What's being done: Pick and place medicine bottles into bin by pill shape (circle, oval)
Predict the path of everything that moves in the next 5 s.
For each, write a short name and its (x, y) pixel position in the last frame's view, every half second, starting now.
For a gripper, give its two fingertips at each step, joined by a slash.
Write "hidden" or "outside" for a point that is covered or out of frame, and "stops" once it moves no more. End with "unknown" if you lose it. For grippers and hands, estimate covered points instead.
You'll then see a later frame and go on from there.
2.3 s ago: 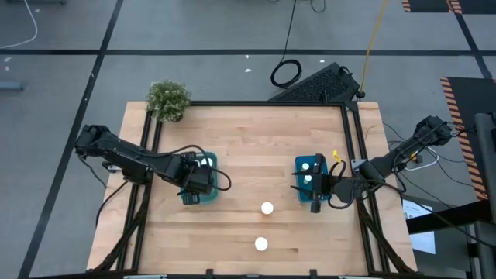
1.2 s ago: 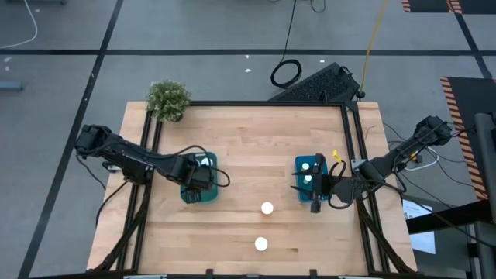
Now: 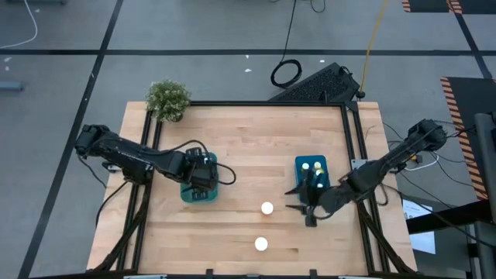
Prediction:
white-capped orange pill bottle: (267, 208) (267, 208) (267, 208) (267, 208) (266, 208) (266, 208) (265, 209) (266, 204) (266, 193) (267, 182) (267, 179)
robot's left gripper: (205, 166)/(207, 182) (213, 169)/(215, 185) (219, 172)/(220, 189) (221, 172)/(222, 189) (225, 173)/(225, 190) (228, 177)/(228, 195) (233, 185)/(233, 204) (241, 180)/(241, 199) (244, 173)/(244, 191) (252, 167)/(251, 185) (261, 165)/(261, 188)
robot's right gripper: (286, 204)/(286, 193) (276, 221)/(276, 211) (273, 222)/(273, 212) (270, 217)/(272, 208) (269, 218)/(270, 209) (266, 217)/(268, 204) (262, 217)/(264, 207) (260, 217)/(262, 208) (262, 203)/(264, 194) (264, 185)/(266, 177) (262, 189)/(263, 180)

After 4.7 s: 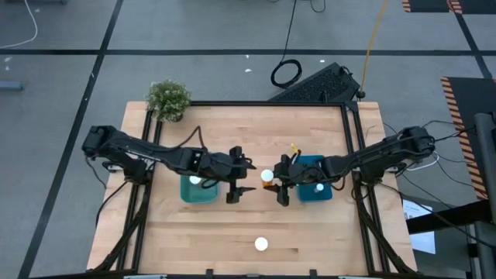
white-capped orange pill bottle: (267, 178) (266, 180) (266, 181) (266, 181) (267, 181) (266, 181) (260, 180) (239, 179) (218, 179) (210, 178) (208, 177)
robot's left gripper: (256, 168)/(255, 188) (263, 166)/(263, 187) (265, 166)/(265, 185) (264, 166)/(263, 186) (268, 168)/(267, 186) (268, 171)/(267, 183) (265, 174)/(264, 187) (241, 166)/(243, 179) (220, 169)/(223, 182) (210, 170)/(215, 181) (207, 171)/(214, 180)

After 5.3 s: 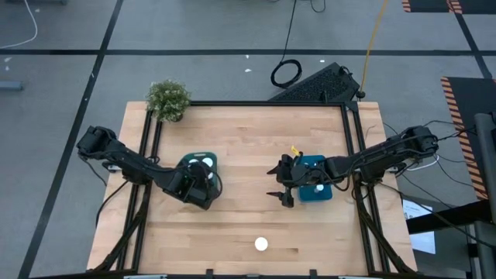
white-capped orange pill bottle: (261, 244) (261, 244) (261, 244) (261, 244) (261, 244) (261, 244) (261, 244) (261, 244) (261, 244) (261, 243) (262, 230)
robot's left gripper: (204, 170)/(212, 178) (205, 170)/(213, 177) (206, 171)/(214, 179) (206, 170)/(215, 181) (208, 164)/(218, 177) (217, 174)/(224, 189) (226, 182)/(231, 199) (226, 185)/(230, 202) (226, 185)/(230, 203) (226, 185)/(230, 203) (231, 197)/(231, 216)
robot's right gripper: (266, 192)/(267, 174) (266, 192)/(266, 174) (266, 192)/(266, 174) (266, 192)/(266, 174) (266, 193)/(267, 174) (276, 221)/(273, 201) (278, 244)/(275, 225) (269, 252)/(265, 235) (264, 253)/(260, 237) (261, 249)/(259, 238) (261, 243)/(259, 233)

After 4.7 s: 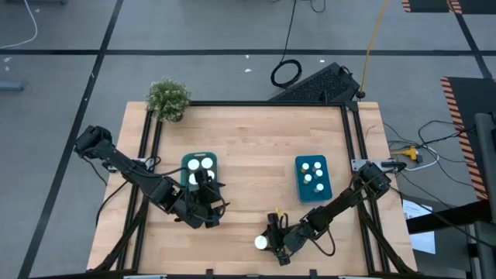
white-capped orange pill bottle: (261, 243) (262, 222) (262, 211) (261, 207) (261, 203) (260, 202) (260, 202) (260, 202) (260, 202) (260, 202) (256, 201)
robot's left gripper: (226, 185)/(230, 203) (234, 202)/(233, 221) (240, 188)/(240, 205) (247, 185)/(247, 201) (251, 186)/(252, 204) (257, 186)/(258, 206) (260, 188)/(261, 208) (261, 188)/(262, 208) (262, 190)/(263, 209) (263, 195)/(263, 206) (261, 197)/(261, 208)
robot's right gripper: (261, 249)/(259, 239) (262, 234)/(261, 225) (260, 214)/(260, 206) (259, 211)/(259, 203) (258, 210)/(259, 202) (260, 210)/(262, 202) (261, 211)/(262, 203) (261, 211)/(262, 203) (261, 211)/(262, 203) (261, 211)/(261, 202) (263, 212)/(264, 199)

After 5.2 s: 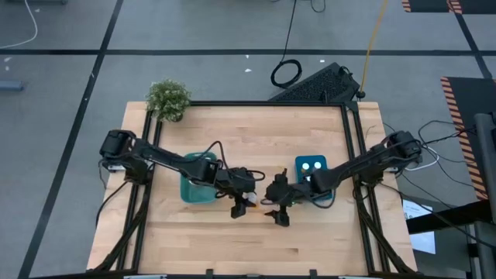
white-capped orange pill bottle: (253, 200) (240, 194) (221, 190) (210, 189) stops
robot's left gripper: (256, 195)/(256, 206) (248, 190)/(248, 201) (223, 183)/(223, 194) (209, 182)/(210, 193) (204, 181)/(207, 192) (205, 184)/(209, 193) (205, 184)/(208, 194) (207, 182)/(210, 192) (205, 181)/(208, 190) (205, 184)/(207, 192) (207, 175)/(210, 182)

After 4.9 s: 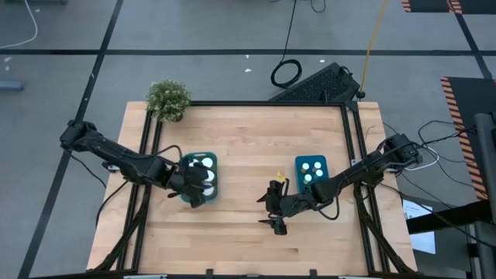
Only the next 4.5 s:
robot's left gripper: (207, 178)/(209, 186) (207, 162)/(208, 166) (206, 152)/(206, 152) (215, 160)/(215, 161) (213, 165)/(213, 165) (207, 162)/(207, 162) (204, 161)/(204, 161) (204, 163)/(204, 163) (204, 164)/(204, 164) (200, 166)/(200, 166)
robot's right gripper: (258, 221)/(257, 202) (260, 206)/(259, 198) (275, 180)/(275, 179) (292, 169)/(292, 169) (299, 168)/(299, 168) (303, 170)/(303, 170) (305, 169)/(305, 169) (307, 169)/(307, 169) (311, 166)/(311, 166) (311, 168)/(311, 168)

